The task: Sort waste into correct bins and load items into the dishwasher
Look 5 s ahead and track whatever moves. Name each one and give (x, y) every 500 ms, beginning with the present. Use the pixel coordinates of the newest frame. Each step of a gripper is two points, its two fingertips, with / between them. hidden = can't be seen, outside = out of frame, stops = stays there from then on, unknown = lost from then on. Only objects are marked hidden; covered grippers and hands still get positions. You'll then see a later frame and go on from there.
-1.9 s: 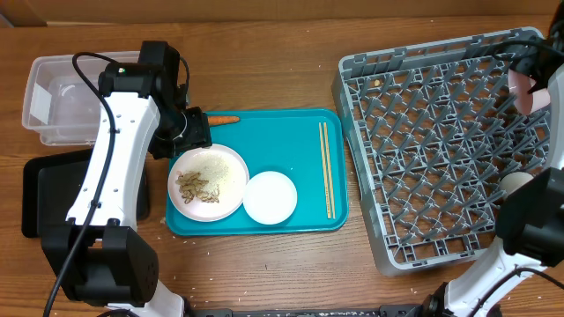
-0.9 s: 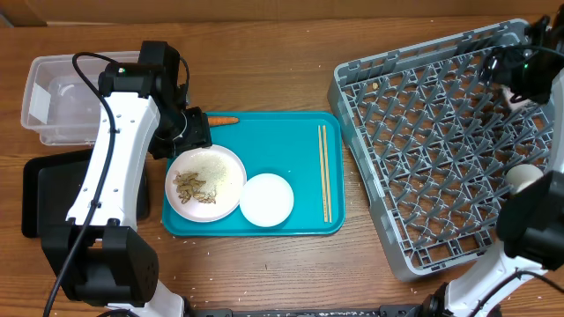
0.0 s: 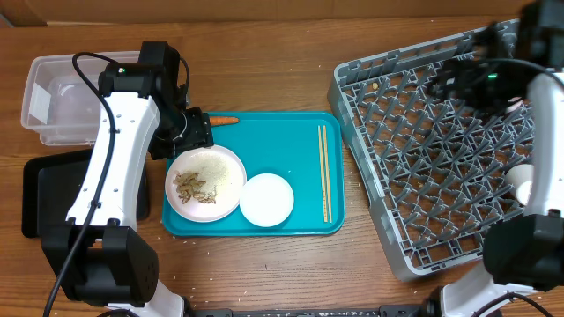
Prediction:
white bowl: (266, 200) (266, 200) (266, 200) (269, 200) (277, 197) hidden (509, 63) (495, 74) (476, 85) (455, 91) (428, 97)
robot's right gripper: (419, 95)/(456, 105) (316, 157)/(349, 151) (282, 199)/(308, 192) (294, 198)/(300, 197) (299, 197)/(299, 197) (349, 103)/(349, 103) (514, 63)/(514, 63) (500, 89)/(500, 89) (484, 102)/(484, 102) (469, 110)/(469, 110) (420, 131)/(457, 134)

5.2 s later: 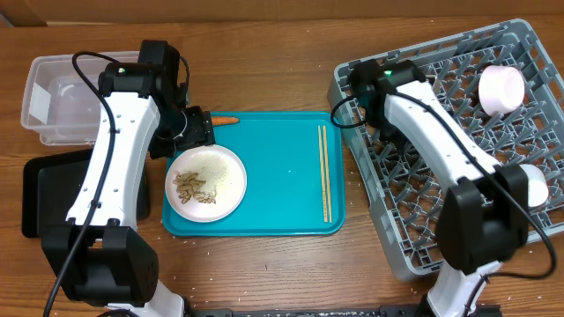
white bowl: (418, 99) (418, 130) hidden hidden hidden (414, 124) stops
white cup: (527, 185) (526, 186) (524, 187) (515, 194) stops
robot's right gripper: (411, 134)/(454, 138) (393, 144)/(407, 144) (373, 184)/(385, 184) (351, 175)/(362, 175) (349, 172)/(364, 172) (303, 123)/(339, 117) (290, 172)/(329, 167) (300, 185)/(326, 182) (301, 189)/(327, 186) (299, 194)/(318, 191) (311, 194)/(315, 194)

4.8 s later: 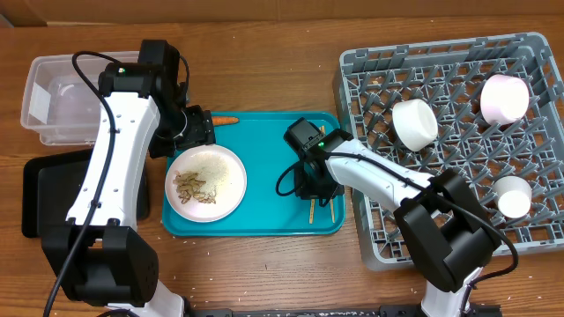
wooden chopstick: (316, 175) (311, 175) (329, 161) (384, 146) (376, 170) (376, 179) stops
wooden chopstick: (328, 173) (328, 173) (328, 173) (328, 173) (328, 173) (328, 173) (328, 173) (328, 173) (325, 174) (320, 151) (345, 161)
robot's right gripper: (308, 194)/(318, 194) (314, 195)/(314, 195) (323, 167)/(323, 167) (388, 166)/(388, 166) (376, 185)/(389, 183) (346, 123)/(367, 120) (312, 159)/(335, 154) (313, 175)/(335, 172) (325, 181)/(328, 180) (323, 148)/(323, 148) (387, 135)/(387, 135)

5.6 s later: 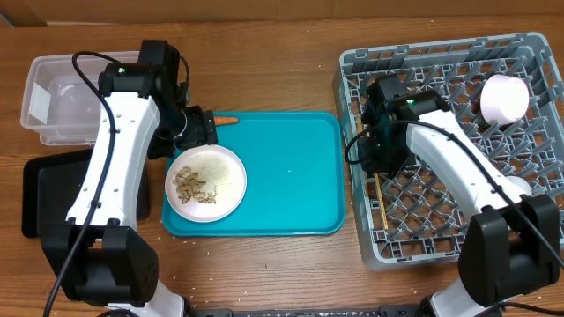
pink plate: (205, 183) (205, 183) (205, 183) (205, 183) (211, 183) (209, 181) (199, 179) (185, 175) (149, 166) (117, 166) (112, 158)
rice and peanut scraps: (201, 180) (201, 180) (201, 180) (201, 180) (206, 180) (203, 180) (194, 179) (181, 176) (143, 173) (112, 181) (108, 187)
robot's left gripper: (175, 153)/(213, 143) (182, 151)/(220, 142) (230, 161)/(270, 158) (240, 181)/(276, 180) (242, 190)/(272, 190) (253, 187)/(254, 187) (234, 191)/(234, 191) (224, 181)/(225, 181) (185, 157)/(185, 157) (148, 149)/(148, 149) (130, 142)/(130, 141)
robot's right gripper: (367, 169)/(379, 168) (389, 105)/(422, 106) (400, 135)/(448, 141) stops

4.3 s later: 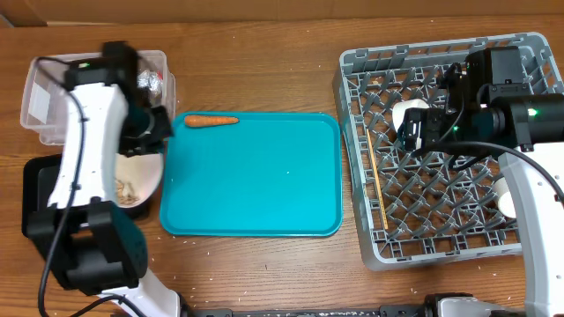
pink plate: (122, 168) (110, 162) (114, 152) (113, 146) (106, 151) (100, 156) (128, 152) (180, 142) (232, 132) (245, 150) (248, 157)
rice and peanut scraps: (116, 178) (107, 187) (109, 187) stops
robot's left gripper: (161, 151)/(161, 151) (137, 143)/(137, 143) (124, 137)/(124, 137) (122, 132)/(122, 132) (121, 132)/(122, 132) (115, 136)/(115, 136) (100, 137)/(100, 137) (142, 134)/(142, 134) (251, 133)/(251, 133) (278, 154)/(278, 154) (269, 162)/(296, 166)

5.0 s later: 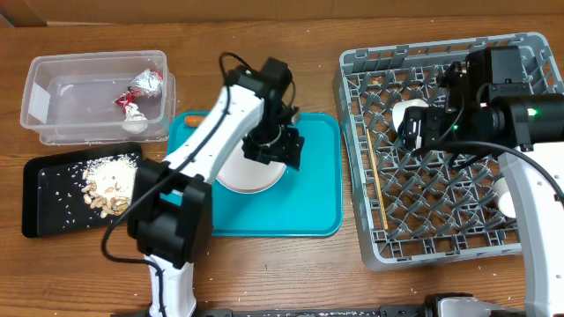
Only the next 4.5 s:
pink plate: (248, 157) (248, 157) (248, 157) (248, 157) (266, 164) (285, 156) (364, 80) (493, 40) (506, 56) (493, 75)
robot's left gripper: (269, 162)/(296, 166) (150, 142)/(194, 129) (116, 156)/(160, 134) stops
robot's right gripper: (400, 133)/(448, 137) (349, 90)/(390, 92) (278, 147)/(315, 143) (287, 163)/(301, 162) (307, 167)/(308, 167) (323, 162)/(323, 162) (414, 80)/(415, 80) (535, 64)/(535, 64) (539, 91)/(539, 91) (514, 98)/(515, 98)

